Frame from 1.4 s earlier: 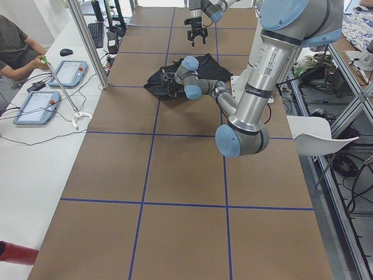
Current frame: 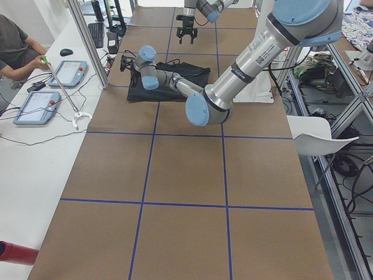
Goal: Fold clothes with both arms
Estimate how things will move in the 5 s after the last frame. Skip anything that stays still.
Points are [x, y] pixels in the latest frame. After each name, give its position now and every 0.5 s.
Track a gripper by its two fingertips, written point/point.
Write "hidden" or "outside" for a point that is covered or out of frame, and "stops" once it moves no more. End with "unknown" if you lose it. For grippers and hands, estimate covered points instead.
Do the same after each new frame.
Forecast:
robot's left gripper: [132, 85]/[133, 73] [151, 99]/[153, 84] [161, 107]/[163, 92] [163, 111]/[164, 97] stops
robot's right gripper: [182, 45]/[192, 45] [188, 55]/[197, 54] [199, 66]/[201, 62] [202, 71]/[200, 67] [203, 73]/[202, 71] [203, 73]/[202, 72] [202, 71]/[202, 71] [207, 63]/[207, 63] [209, 64]/[209, 62] [204, 65]/[202, 57] [191, 69]/[189, 61]

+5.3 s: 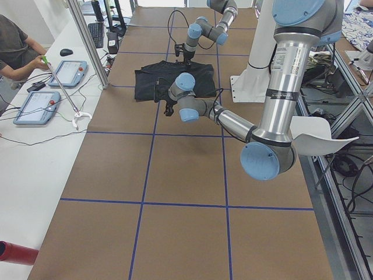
robot's left gripper: [165, 113]/[166, 98] [165, 113]/[166, 99] [165, 114]/[166, 99] [165, 113]/[165, 98] [166, 113]/[165, 98] [166, 112]/[166, 97] [166, 108]/[166, 93] [165, 106]/[165, 90] stops
robot's right gripper: [187, 72]/[185, 64] [185, 72]/[184, 68] [183, 69]/[183, 69] [185, 65]/[185, 65] [185, 64]/[185, 64] [186, 65]/[185, 57] [189, 58]/[194, 52] [193, 61]/[202, 58] [200, 64]/[210, 62] [204, 67]/[213, 64] [205, 68]/[213, 65]

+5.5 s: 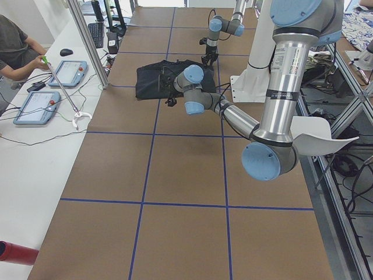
robot's left gripper: [167, 102]/[167, 87] [167, 102]/[168, 87] [168, 102]/[168, 87] [178, 97]/[176, 81] [205, 91]/[200, 78] [217, 94]/[210, 83] [218, 98]/[212, 87] [217, 96]/[212, 86] [218, 97]/[213, 88] [218, 95]/[215, 90] [216, 87]/[216, 86]
robot's right gripper: [206, 68]/[211, 67] [209, 67]/[209, 67] [209, 66]/[210, 66] [210, 65]/[210, 65] stops

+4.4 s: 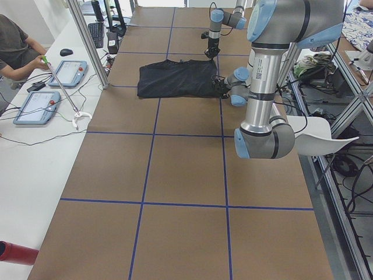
black shirt: [178, 79] [177, 78] [176, 77] [175, 75] [169, 77] [163, 79] stops
robot's left gripper: [218, 96]/[214, 89] [216, 88]/[216, 87] [216, 81]/[216, 80] [204, 70]/[203, 69] [177, 68]/[176, 67] [156, 75]/[156, 75] [139, 88]/[136, 79] [138, 85]/[134, 72] [145, 92]/[145, 79] [148, 122]/[156, 110] [145, 156]/[157, 144]
robot's right gripper: [212, 63]/[212, 63] [211, 63]/[212, 63] [212, 59]/[213, 59] [203, 50]/[203, 50] [183, 50]/[183, 50] [165, 55]/[166, 55] [144, 59]/[148, 58] [137, 58]/[147, 54] [146, 48]/[154, 43] [159, 27]/[162, 21] [171, 9]/[171, 4]

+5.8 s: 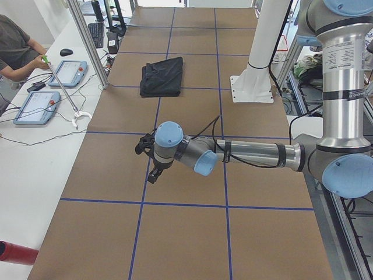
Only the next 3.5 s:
robot's left gripper: [154, 179]/[166, 163] [154, 179]/[166, 162] [153, 174]/[165, 158] [160, 178]/[172, 162] [148, 174]/[159, 158] [142, 171]/[152, 154] stops

